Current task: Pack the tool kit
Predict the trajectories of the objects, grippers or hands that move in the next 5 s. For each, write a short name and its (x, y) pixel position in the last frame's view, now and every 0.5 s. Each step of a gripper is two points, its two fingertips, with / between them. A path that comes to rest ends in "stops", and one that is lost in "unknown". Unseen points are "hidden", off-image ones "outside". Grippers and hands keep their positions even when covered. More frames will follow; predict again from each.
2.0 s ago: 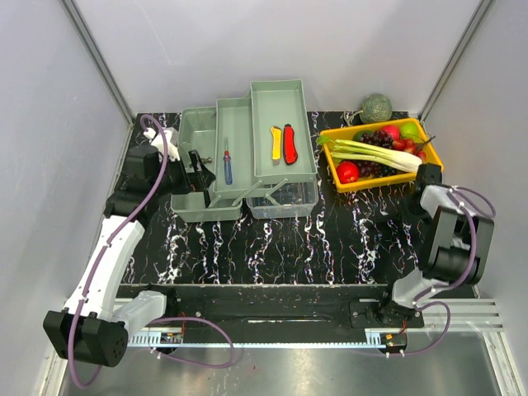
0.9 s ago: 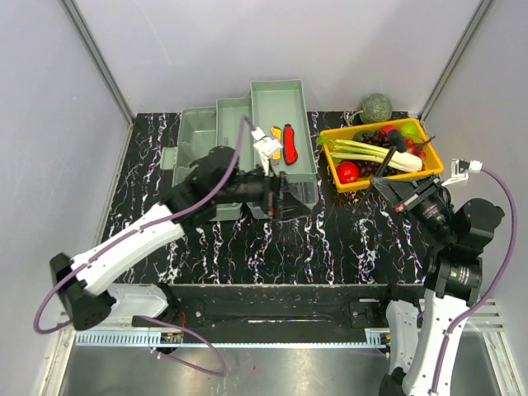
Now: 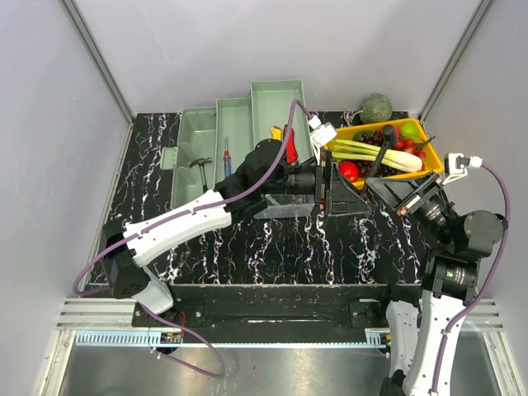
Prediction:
black rubber mallet: (377, 163) (378, 162) (339, 145) (243, 122) (186, 124) (205, 150) (210, 154) hidden hidden hidden hidden
robot's left gripper: (363, 195)/(371, 207) (369, 208)/(370, 210) (354, 203)/(355, 204) (223, 134)/(225, 133) (195, 159)/(197, 158) (212, 176)/(214, 175) (215, 175)/(218, 174) (212, 175)/(217, 173) (184, 156)/(206, 147) (142, 163)/(165, 148) (153, 173)/(171, 158)
robot's right gripper: (367, 179)/(367, 179) (366, 180)/(366, 180) (364, 180)/(366, 185) (364, 178)/(367, 188) (363, 179)/(365, 192) (362, 181)/(364, 194) (362, 182)/(364, 196) (362, 183)/(364, 196) (363, 184)/(370, 201) (362, 191)/(376, 205) (338, 185)/(352, 190)

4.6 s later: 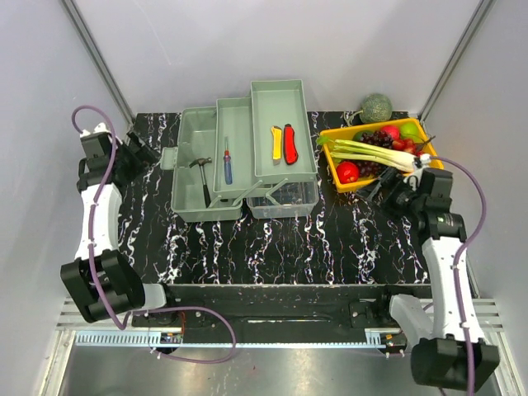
green toolbox with clear lid: (246, 155) (246, 155) (246, 155) (246, 155) (246, 155) (252, 154) (258, 153) (264, 154) (270, 155) stops
robot's left gripper: (140, 172)/(160, 154) (156, 174)/(173, 159) (159, 174)/(176, 158) (159, 174)/(176, 159) (159, 179)/(176, 163) (161, 185)/(178, 168) (181, 194)/(197, 177) (194, 191)/(210, 176) (215, 185)/(229, 175) (224, 187)/(238, 177) (212, 189)/(228, 177)
robot's right gripper: (356, 192)/(372, 204) (333, 186)/(345, 190) (319, 192)/(328, 192) (315, 189)/(322, 189) (315, 193)/(315, 193) (325, 187)/(325, 187) (333, 170)/(333, 170) (342, 160)/(342, 160) (350, 154)/(350, 154) (336, 152)/(336, 152) (309, 149)/(309, 149)

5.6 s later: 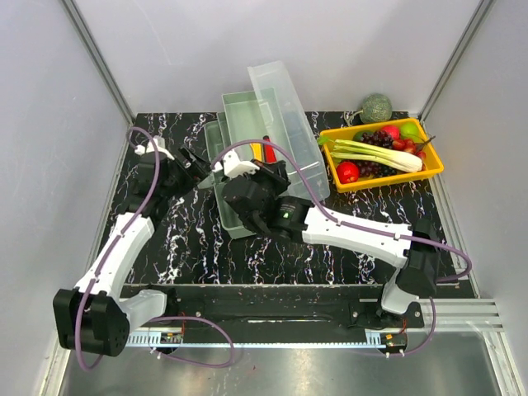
green toolbox with clear lid: (266, 152) (263, 153) (260, 156) (255, 160) (248, 167) stops
robot's left gripper: (194, 181)/(212, 166) (179, 175)/(197, 157) (170, 177)/(187, 158) (161, 184)/(177, 164) (155, 191)/(170, 170) (161, 206)/(175, 184) (180, 202)/(185, 190) (198, 191)/(202, 179) (204, 181)/(205, 168) (210, 185)/(205, 168) (214, 177)/(207, 160)
robot's right gripper: (281, 162)/(281, 162) (266, 170)/(266, 170) (249, 179)/(250, 179) (222, 206)/(227, 201) (213, 239)/(221, 229) (254, 195)/(288, 182) (282, 173)/(313, 171) (272, 185)/(299, 181) (267, 188)/(293, 184) stops

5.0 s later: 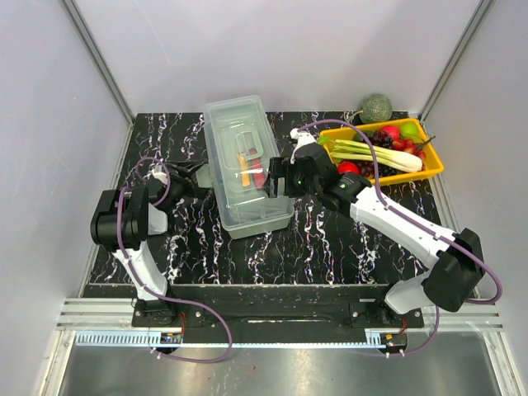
robot's left gripper: (213, 177)/(206, 159) (210, 176)/(207, 160) (212, 157)/(222, 146) (205, 167)/(218, 155) (181, 185)/(191, 167) (194, 184)/(193, 167) (211, 179)/(207, 161) (216, 172)/(212, 155) (212, 173)/(212, 158) (216, 161)/(222, 148) (215, 161)/(222, 148)
robot's right gripper: (265, 187)/(290, 183) (265, 186)/(290, 183) (265, 183)/(289, 181) (264, 181)/(289, 180) (264, 180)/(290, 179) (264, 180)/(290, 178) (263, 179)/(289, 178) stops

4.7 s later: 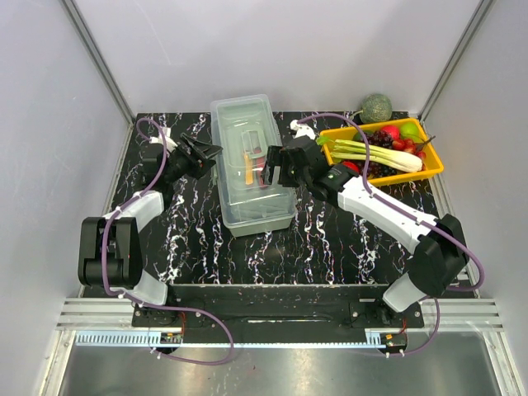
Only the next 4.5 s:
robot's left gripper: (216, 161)/(221, 149) (212, 160)/(222, 146) (180, 168)/(192, 152) (197, 183)/(208, 173) (202, 182)/(213, 174) (207, 174)/(216, 166) (188, 172)/(207, 156) (148, 167)/(173, 152) (136, 226)/(167, 219) (128, 238)/(160, 231)
robot's right gripper: (263, 176)/(288, 176) (263, 175)/(288, 176) (266, 174)/(292, 175) (287, 168)/(310, 168) (279, 163)/(306, 160) (275, 161)/(300, 158) (275, 163)/(303, 161) (330, 168)/(363, 168) (409, 215)/(438, 218) (440, 228)/(462, 231)

